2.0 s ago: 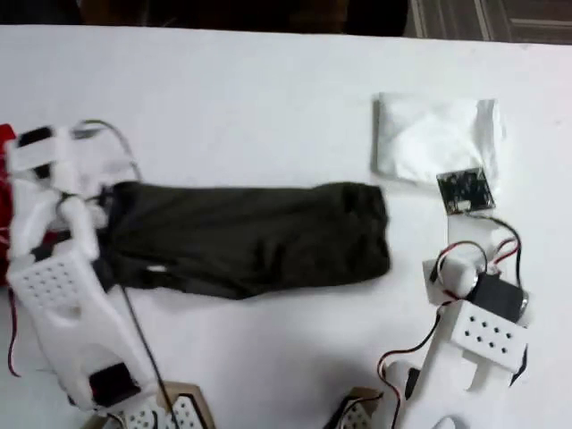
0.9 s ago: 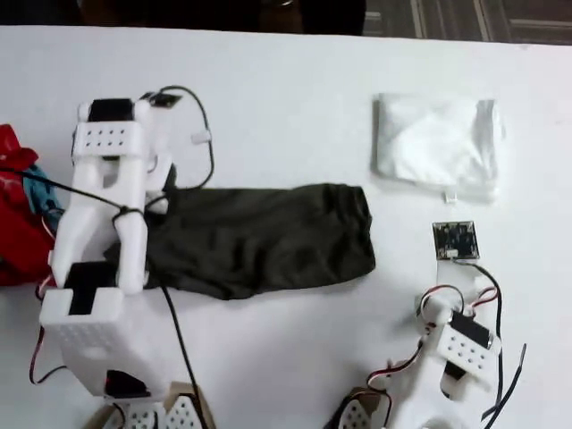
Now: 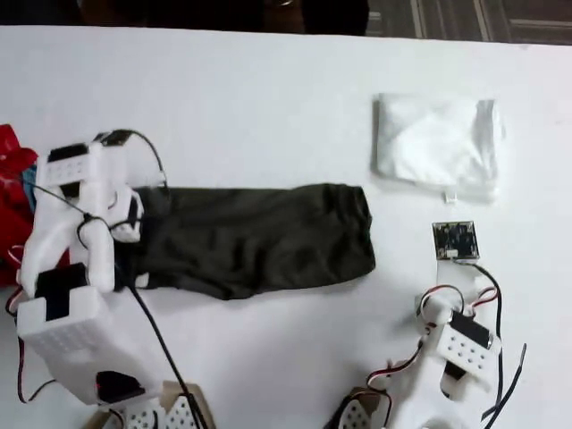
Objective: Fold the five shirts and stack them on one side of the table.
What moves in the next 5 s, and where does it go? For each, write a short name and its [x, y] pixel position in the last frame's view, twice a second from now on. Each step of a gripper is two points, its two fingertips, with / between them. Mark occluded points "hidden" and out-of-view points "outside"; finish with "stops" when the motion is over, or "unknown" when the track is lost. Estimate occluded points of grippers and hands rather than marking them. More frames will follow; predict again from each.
dark green shirt: [240, 238] [240, 238] [257, 237] [275, 235] [301, 233] [317, 231] [319, 231] [322, 231] [327, 232] stops
left gripper: [145, 247]/[121, 250] [130, 250]/[122, 253] [171, 228]/[163, 228] [212, 206]/[204, 204] [283, 208]/[276, 203] [333, 214]/[326, 208] [307, 212]/[288, 200] [330, 245]/[320, 237] [350, 255]/[341, 246] [328, 246]/[316, 237] [335, 247]/[323, 238]
right gripper: [420, 315]/[433, 321] [420, 315]/[433, 321] [431, 322]/[443, 328] [442, 328]/[453, 336] [457, 337]/[467, 347] stops

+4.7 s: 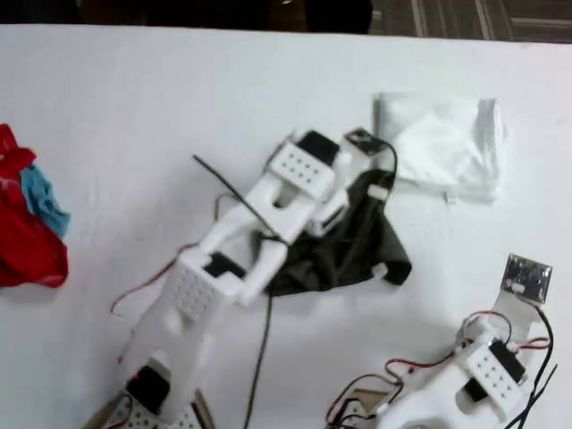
dark green shirt: [327, 232] [328, 232] [329, 232] [329, 232] [329, 232] [329, 232] [329, 232] [330, 232] [335, 231] [339, 231] [340, 232]
left gripper: [319, 242]/[307, 233] [345, 251]/[334, 241] [372, 259]/[362, 250] [354, 231]/[336, 217] [286, 195]/[265, 185] [224, 209]/[199, 203] [151, 236]/[126, 238] [141, 241]/[116, 245] [153, 239]/[128, 240] [184, 226]/[160, 223] [236, 211]/[214, 203]
right gripper: [459, 337]/[468, 347] [463, 339]/[472, 349] [467, 341]/[476, 351] [461, 328]/[472, 337] [424, 273]/[442, 278] [380, 241]/[401, 241] [359, 251]/[374, 248] [377, 244]/[387, 243] [405, 251]/[414, 252] [416, 254]/[430, 256] [397, 241]/[418, 243]

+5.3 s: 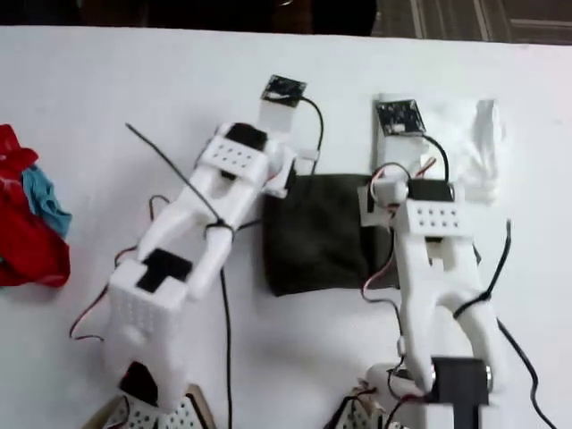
left gripper: [277, 206]/[258, 195] [270, 199]/[263, 195] [252, 198]/[244, 194] [255, 198]/[247, 194] [257, 198]/[249, 195] [256, 199]/[248, 196] [256, 200]/[248, 196] [257, 199]/[248, 196] [271, 203]/[257, 196] [281, 206]/[264, 196] [260, 200]/[250, 196]
right gripper: [368, 225]/[392, 225] [379, 228]/[393, 228] [401, 224]/[411, 225] [373, 184]/[395, 185] [386, 181]/[401, 183] [370, 171]/[391, 172] [372, 179]/[388, 181] [380, 179]/[395, 181] [387, 221]/[404, 223] [393, 266]/[411, 268] [393, 276]/[405, 279]

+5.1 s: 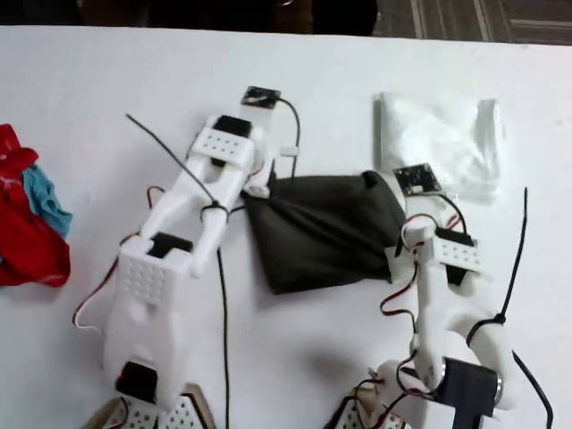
left gripper: [256, 199]/[248, 196] [242, 202]/[224, 196] [249, 255]/[229, 243] [268, 281]/[251, 265] [269, 290]/[257, 276] [262, 286]/[253, 276] [266, 289]/[257, 279] [267, 290]/[255, 277] [254, 275]/[235, 260] [206, 246]/[180, 238] [188, 241]/[161, 236]
right gripper: [393, 278]/[404, 281] [394, 238]/[413, 241] [372, 197]/[395, 197] [357, 176]/[379, 176] [348, 179]/[367, 178] [356, 173]/[368, 173] [365, 169]/[376, 170] [389, 157]/[401, 159] [401, 163]/[422, 167] [364, 206]/[385, 206] [353, 219]/[375, 218]

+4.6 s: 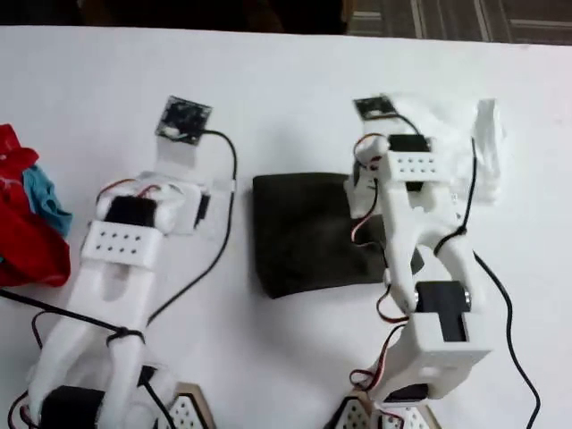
dark green shirt: [331, 231] [331, 231] [331, 231] [335, 214] [344, 174] [384, 154] [424, 133] [447, 124] [446, 131] stops
left gripper: [195, 240]/[168, 234] [186, 241]/[159, 237] [178, 243]/[150, 240] [171, 241]/[143, 239] [168, 241]/[140, 239] [169, 245]/[141, 242] [170, 248]/[142, 246] [171, 251]/[143, 249] [165, 255]/[137, 253] [131, 263]/[104, 266] [56, 255]/[34, 269]
right gripper: [354, 216]/[375, 215] [353, 219]/[375, 219] [351, 223]/[375, 223] [357, 202]/[369, 202] [365, 158]/[374, 158] [405, 152]/[414, 154] [444, 146]/[454, 149] [464, 140]/[476, 144] [445, 138]/[464, 144] [405, 153]/[424, 157] [418, 133]/[439, 138]

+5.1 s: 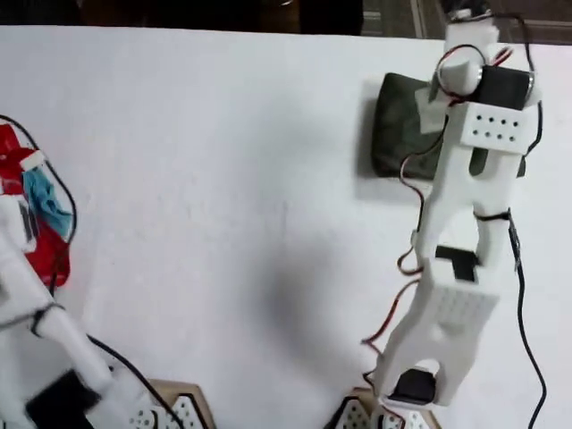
red shirt: [18, 219] [18, 219] [17, 206] [16, 192] [112, 183] [160, 197] [207, 210] [200, 211] [194, 212] [192, 211] [192, 206]
left gripper: [39, 253]/[18, 269] [53, 250]/[34, 266] [66, 232]/[51, 242] [79, 214]/[68, 217] [181, 207]/[170, 202] [193, 225]/[177, 217] [206, 243]/[183, 232] [174, 248]/[155, 240] [143, 253]/[126, 247] [157, 257]/[137, 247] [155, 232]/[145, 229]
right gripper: [420, 130]/[442, 134] [397, 209]/[417, 206] [395, 265]/[414, 265] [394, 320]/[411, 324] [392, 326]/[409, 331] [392, 327]/[409, 332] [392, 328]/[409, 332] [387, 319]/[404, 322] [382, 309]/[400, 311] [354, 248]/[376, 245] [279, 214]/[299, 206]

